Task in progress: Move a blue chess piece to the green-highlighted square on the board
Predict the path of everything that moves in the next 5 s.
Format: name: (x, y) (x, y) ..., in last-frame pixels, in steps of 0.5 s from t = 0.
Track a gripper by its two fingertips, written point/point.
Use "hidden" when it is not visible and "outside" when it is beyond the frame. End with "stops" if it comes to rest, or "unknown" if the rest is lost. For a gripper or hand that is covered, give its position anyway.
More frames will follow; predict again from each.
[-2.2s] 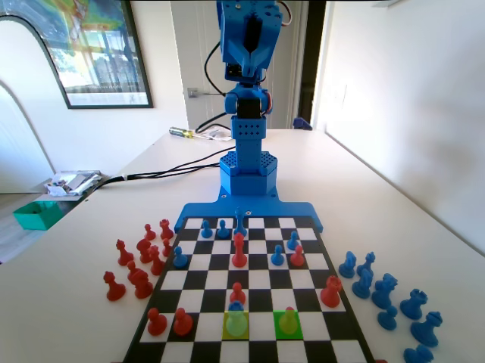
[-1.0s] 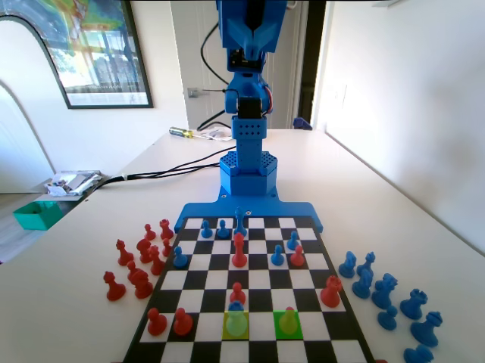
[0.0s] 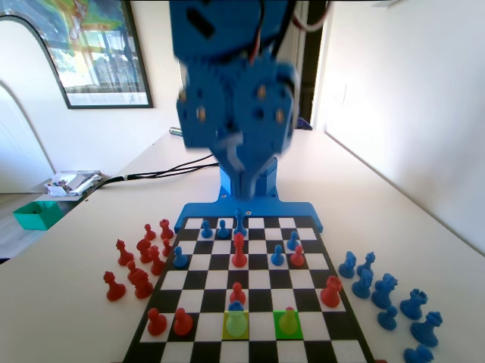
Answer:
gripper: (238, 231)/(238, 231) (261, 289)/(262, 289) (278, 313)/(295, 317) (286, 316)/(301, 317) (286, 324)/(302, 325) (277, 331)/(293, 333) (280, 339)/(296, 340) (281, 334)/(284, 334) (278, 330)/(280, 330) (279, 334)/(282, 335) (282, 336)/(285, 337)

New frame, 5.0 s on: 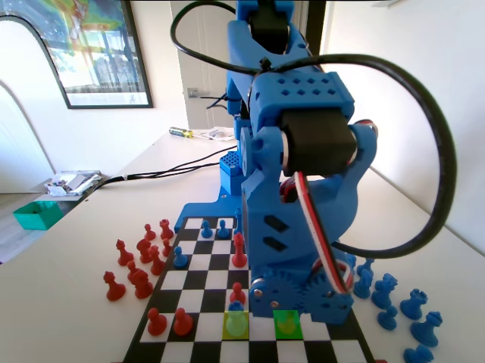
red chess pawn: (287, 321) (292, 315) (269, 265) (198, 210) (122, 179) (118, 191) (117, 218) (130, 229) (132, 235) stops
gripper: (282, 336)/(285, 337) (287, 335)/(289, 335) (278, 289)/(280, 289) (175, 215)/(177, 215) (122, 187)/(122, 188) (119, 202)/(119, 203) (117, 227)/(117, 228) (133, 237)/(133, 238) (131, 242)/(132, 244) (137, 233)/(141, 238) (129, 199)/(136, 203)

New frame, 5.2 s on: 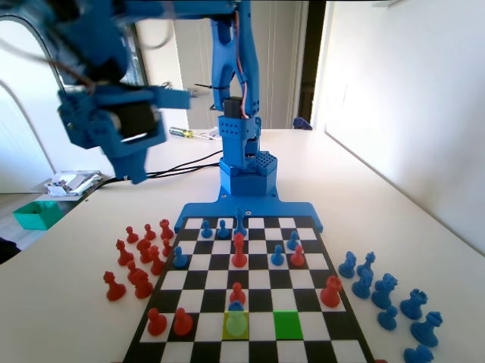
blue chess rook: (236, 319) (236, 319) (236, 319) (236, 319) (236, 319) (236, 319) (236, 319) (236, 319) (236, 320) (235, 312) (254, 310)
gripper: (136, 200)/(147, 204) (210, 240)/(231, 241) (230, 308)/(254, 307) (226, 332)/(249, 331) (226, 337)/(249, 336) (222, 336)/(245, 335) (223, 335)/(245, 334) (231, 338)/(253, 337) (233, 340)/(241, 340) (230, 335)/(236, 334) (247, 325)/(252, 325)

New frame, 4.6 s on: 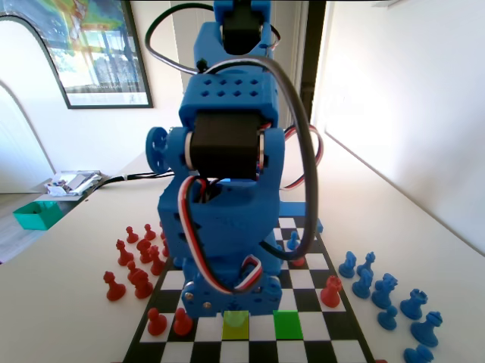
blue chess rook: (235, 310) (258, 310) (274, 315) (284, 321) (288, 321) stops
gripper: (231, 329)/(236, 328) (252, 327)/(258, 327) (273, 332)/(279, 332) (278, 341)/(284, 341) (282, 342)/(288, 342) (287, 336)/(293, 336) (286, 341)/(302, 340) (280, 328)/(305, 326) (269, 247)/(282, 246) (250, 113)/(250, 113) (247, 108)/(247, 108)

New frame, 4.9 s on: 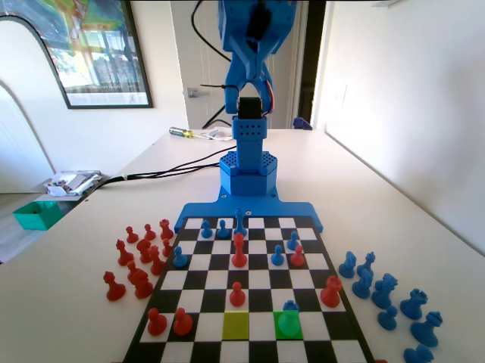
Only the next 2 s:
gripper: (248, 106)/(248, 106) (246, 112)/(246, 112) (246, 103)/(246, 103) (243, 90)/(243, 90) (243, 90)/(243, 90)

